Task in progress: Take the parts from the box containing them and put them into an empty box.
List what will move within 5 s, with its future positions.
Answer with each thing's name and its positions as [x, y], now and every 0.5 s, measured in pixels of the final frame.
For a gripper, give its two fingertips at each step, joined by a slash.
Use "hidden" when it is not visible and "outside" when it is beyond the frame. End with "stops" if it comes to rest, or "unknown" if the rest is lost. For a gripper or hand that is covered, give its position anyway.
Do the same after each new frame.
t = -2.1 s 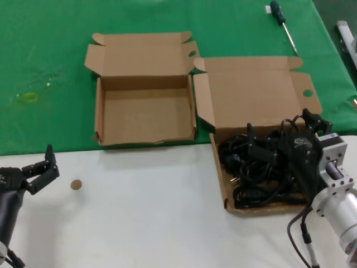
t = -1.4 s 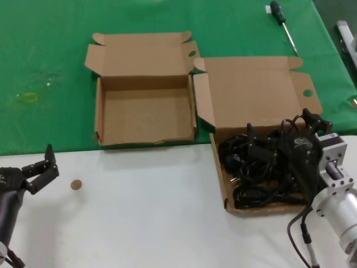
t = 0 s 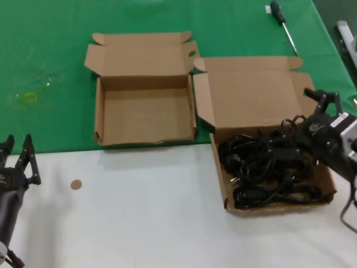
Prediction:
bundled black power cord: [267, 153] [267, 153] [267, 153] [267, 153] [267, 153] [267, 153] [267, 149] [260, 128] [223, 104] [166, 104] [157, 106]
robot's left gripper: [10, 140]/[32, 139] [18, 139]/[25, 138] stops
robot's right gripper: [262, 131]/[306, 93] [269, 156]/[281, 97] [286, 175]/[268, 124] [287, 168]/[267, 124] [283, 168]/[266, 130] [276, 165]/[267, 144] [271, 158]/[268, 149] [274, 133]/[272, 124] [228, 103]/[228, 93] [174, 107]/[173, 98] [145, 112]/[144, 104]

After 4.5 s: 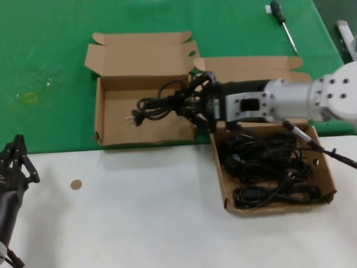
bundled black power cord: [166, 104] [157, 106] [149, 107] stops
robot's left gripper: [19, 139]/[24, 138] [19, 139]/[24, 138] [19, 139]/[24, 138] [19, 139]/[24, 138] [19, 139]/[24, 138] [19, 139]/[24, 138] [14, 139]/[28, 139] [5, 142]/[37, 140] outside/[47, 143] outside/[50, 145] outside/[51, 145]
robot's right gripper: [174, 107]/[173, 98] [145, 112]/[144, 104] [148, 109]/[147, 101] [150, 110]/[148, 96] [159, 108]/[157, 80] [164, 114]/[163, 67] [164, 119]/[175, 67] [172, 120]/[198, 73] [190, 121]/[229, 83] [218, 123]/[266, 97] [249, 127]/[302, 112]

